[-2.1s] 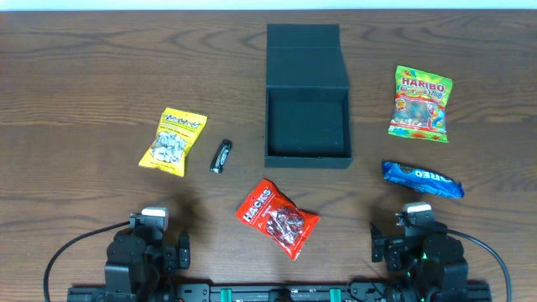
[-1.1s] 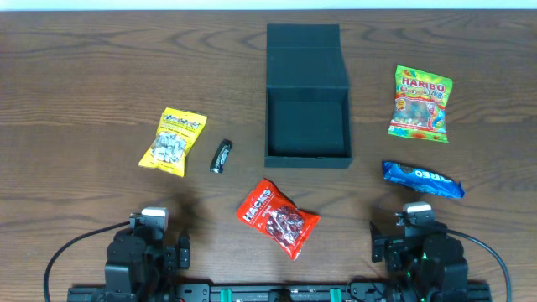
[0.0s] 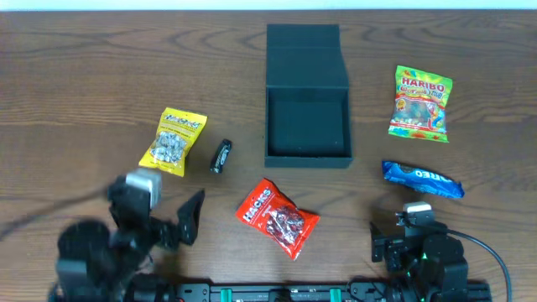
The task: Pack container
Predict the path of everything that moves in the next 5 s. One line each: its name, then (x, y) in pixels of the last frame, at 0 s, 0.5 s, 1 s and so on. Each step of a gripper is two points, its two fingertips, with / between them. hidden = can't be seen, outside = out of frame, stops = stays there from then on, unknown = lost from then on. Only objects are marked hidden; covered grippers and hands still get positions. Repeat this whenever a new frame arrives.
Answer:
robot's left gripper: (157, 175)/(202, 190) (167, 135)/(209, 145) (152, 124)/(192, 130) (141, 117)/(179, 123) (149, 131)/(185, 136) (150, 133)/(186, 137) (156, 134)/(190, 138) (158, 135)/(189, 138) (165, 135)/(182, 137) (172, 136)/(175, 136) (176, 135)/(177, 135)

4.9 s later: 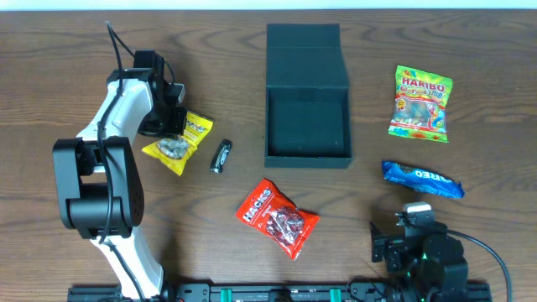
yellow Hacks candy bag: (178, 141) (183, 129) (185, 122) (185, 122) (185, 122) (185, 122) (185, 122) (185, 119) (198, 114) (232, 106) (271, 108)
robot's left gripper: (174, 135)/(174, 135) (182, 127)/(183, 127) (170, 109)/(178, 110) (173, 114)/(208, 121) (164, 113)/(200, 119) (166, 120)/(202, 126) (176, 122)/(190, 124) (181, 119)/(184, 119) (181, 108)/(183, 108) (246, 108)/(247, 108) (275, 103)/(276, 103)

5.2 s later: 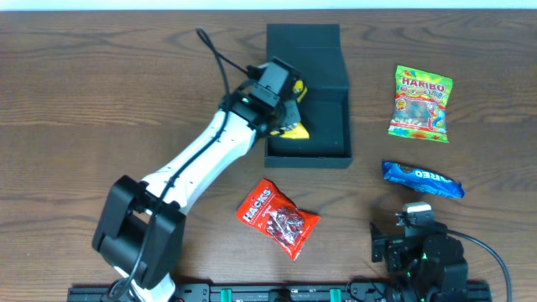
yellow Hacks candy bag: (286, 109) (293, 121) (287, 122) stops
robot's left gripper: (283, 110)/(283, 110) (289, 123)/(290, 122) (283, 124)/(292, 121) (266, 119)/(298, 121) (230, 168)/(271, 179) (257, 213)/(297, 198) (271, 223)/(298, 193) (268, 229)/(292, 197) (273, 229)/(292, 203) (282, 220)/(288, 213) (286, 218)/(288, 215)

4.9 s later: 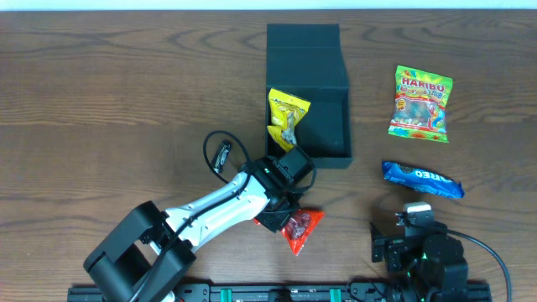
red Hacks candy bag: (285, 216) (286, 216) (287, 216) (300, 181) (314, 144) (324, 120) (323, 124) stops
robot's left gripper: (285, 218)/(288, 214) (287, 219)/(289, 217) (287, 215)/(289, 214) (293, 176)/(294, 175) (305, 119)/(306, 119) (323, 125)/(324, 125) (329, 127)/(329, 127) (313, 122)/(339, 124) (282, 104)/(326, 111) (233, 82)/(288, 93) (161, 170)/(214, 178)

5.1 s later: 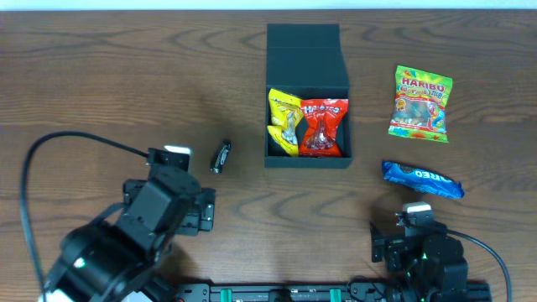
robot's right gripper: (373, 225)/(417, 218) (373, 225)/(417, 218) (373, 225)/(417, 218) (373, 198)/(418, 191) (375, 181)/(415, 179) (371, 147)/(416, 150) (365, 132)/(407, 139) (429, 79)/(473, 97) (407, 82)/(448, 91) (412, 95)/(450, 105) (408, 100)/(444, 109)

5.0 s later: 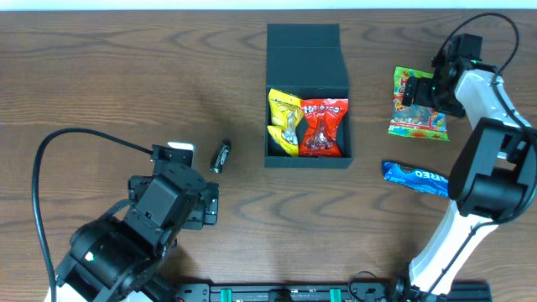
green Haribo gummy bag: (420, 104) (420, 104) (421, 104) (424, 102) (426, 100) (385, 90) (345, 96) (328, 106) (320, 114) (315, 122) (315, 122)
robot's right gripper: (408, 100)/(444, 109) (405, 102)/(440, 111) (410, 104)/(434, 110) (422, 102)/(424, 102) (423, 105)/(423, 106) (388, 84)/(388, 84) (339, 91)/(339, 91) (319, 108)/(319, 108) (315, 108)/(333, 109) (305, 106)/(344, 109) (325, 99)/(369, 99)

